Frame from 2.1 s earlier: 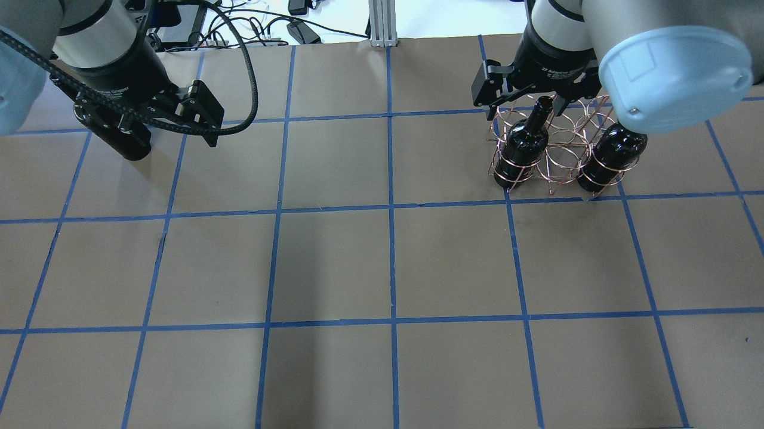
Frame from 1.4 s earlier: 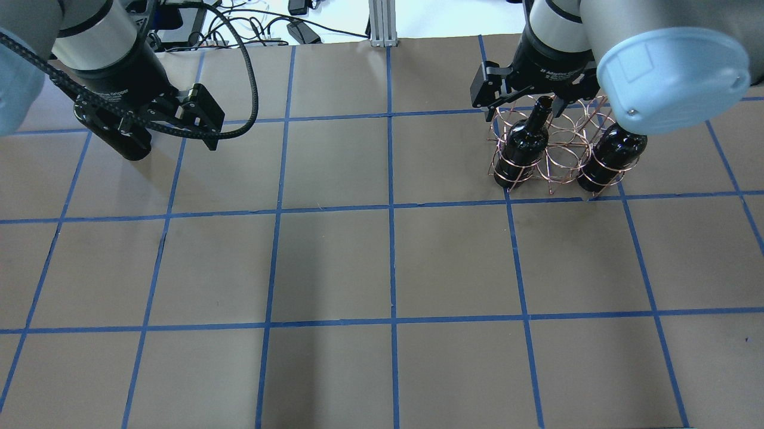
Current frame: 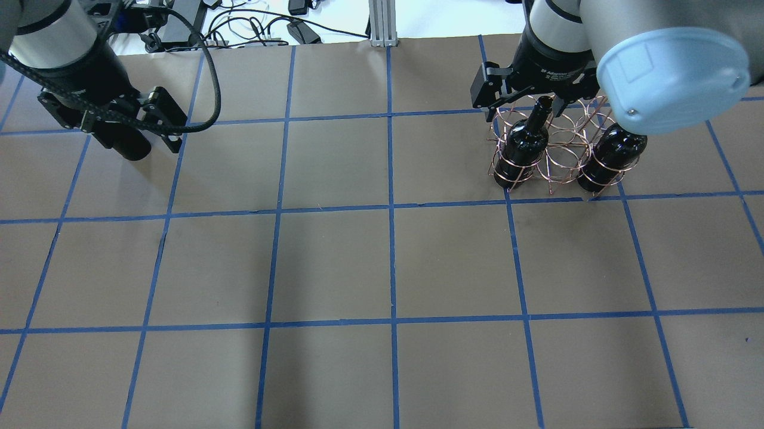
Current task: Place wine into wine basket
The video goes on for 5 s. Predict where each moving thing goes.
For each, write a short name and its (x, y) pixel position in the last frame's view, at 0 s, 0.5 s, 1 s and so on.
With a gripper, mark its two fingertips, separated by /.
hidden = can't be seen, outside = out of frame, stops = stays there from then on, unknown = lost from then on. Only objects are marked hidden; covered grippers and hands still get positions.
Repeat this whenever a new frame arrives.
dark wine bottle: (109, 123) (109, 123) (109, 123) (109, 123) (109, 123) (109, 123) (109, 123) (111, 121) (131, 111) (191, 132) (254, 158)
robot's left gripper: (113, 143)/(174, 147) (52, 113)/(110, 112) (19, 93)/(70, 89) (27, 98)/(72, 96) (37, 92)/(80, 90) (48, 90)/(88, 86) (59, 93)/(89, 90) (70, 94)/(85, 93) (91, 79)/(107, 78) (173, 87)/(189, 85) (236, 118)/(253, 117)

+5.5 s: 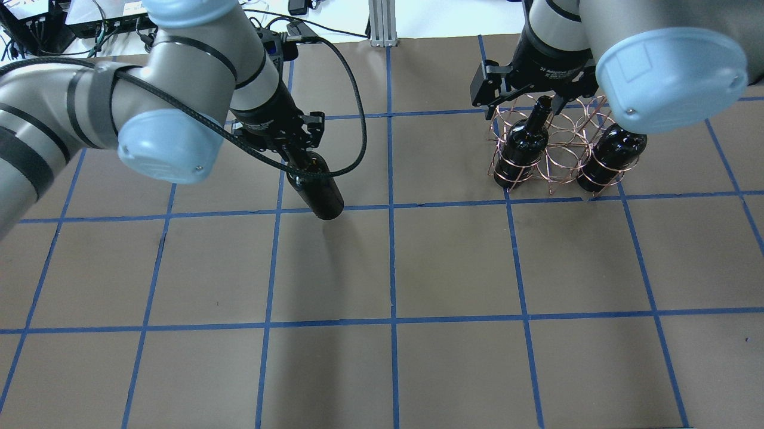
dark wine bottle: (310, 181) (324, 198) (323, 205) stops
robot's left gripper: (289, 156)/(306, 155) (302, 179)/(320, 179) (299, 183)/(317, 183) (278, 165)/(326, 163) (199, 121)/(258, 114) (123, 113)/(184, 105) (114, 134)/(176, 127) (112, 139)/(174, 133) (107, 138)/(170, 132) (106, 139)/(170, 133) (110, 144)/(173, 138)
robot's right gripper: (490, 113)/(552, 109) (490, 113)/(552, 109) (490, 113)/(552, 109) (490, 114)/(552, 110) (489, 114)/(551, 110) (489, 114)/(551, 110) (489, 112)/(551, 108) (438, 97)/(501, 101) (348, 110)/(410, 121) (295, 139)/(350, 149) (291, 159)/(344, 164)

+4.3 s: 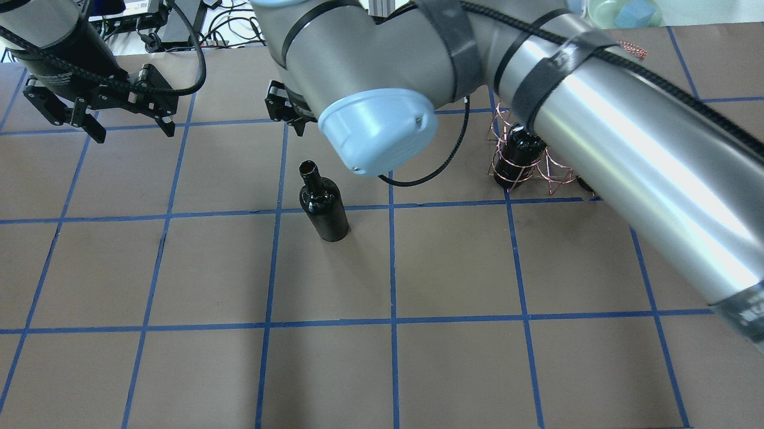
dark wine bottle: (323, 205) (323, 205) (323, 205) (323, 205) (320, 205) (405, 190) (530, 170) (588, 143) (601, 124) (592, 119) (589, 114)
robot's left gripper: (106, 138)/(170, 132) (109, 143)/(172, 137) (111, 145)/(174, 138) (115, 146)/(178, 140) (114, 147)/(177, 141) (114, 147)/(176, 141) (117, 147)/(179, 141) (120, 147)/(182, 140) (126, 148)/(188, 141) (156, 141)/(218, 139) (154, 138)/(217, 137)
robot's right gripper: (307, 130)/(365, 141) (290, 154)/(344, 160) (294, 167)/(341, 171) (306, 174)/(328, 175) (303, 176)/(321, 177) (377, 152)/(397, 151) (535, 125)/(557, 120) (605, 90)/(627, 84) (626, 71)/(647, 65) (610, 68)/(630, 63) (609, 59)/(628, 53)

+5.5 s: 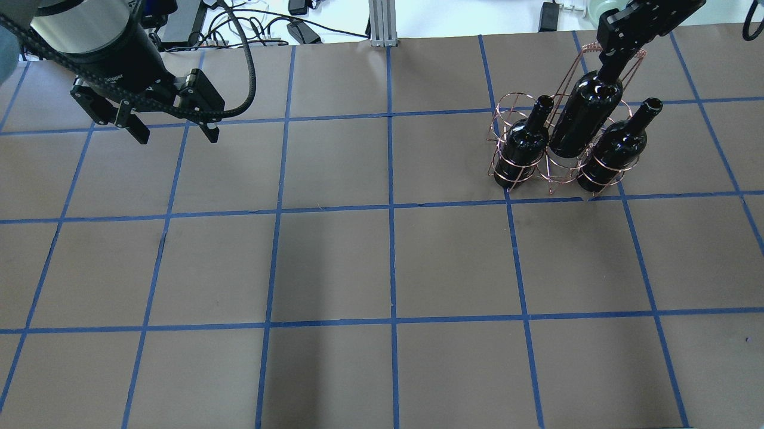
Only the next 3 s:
dark wine bottle: (587, 110) (582, 120) (576, 130) (574, 134) (586, 141) stops
dark wine bottle: (523, 145) (523, 145) (523, 145) (525, 142) (538, 152) stops
dark wine bottle: (617, 149) (617, 149) (617, 149) (617, 142) (630, 140) stops
robot's right gripper: (605, 59)/(624, 54) (604, 65)/(621, 59) (591, 82)/(608, 77) (587, 87)/(603, 81) (577, 87)/(621, 72) (588, 82)/(642, 66) (584, 97)/(654, 91)

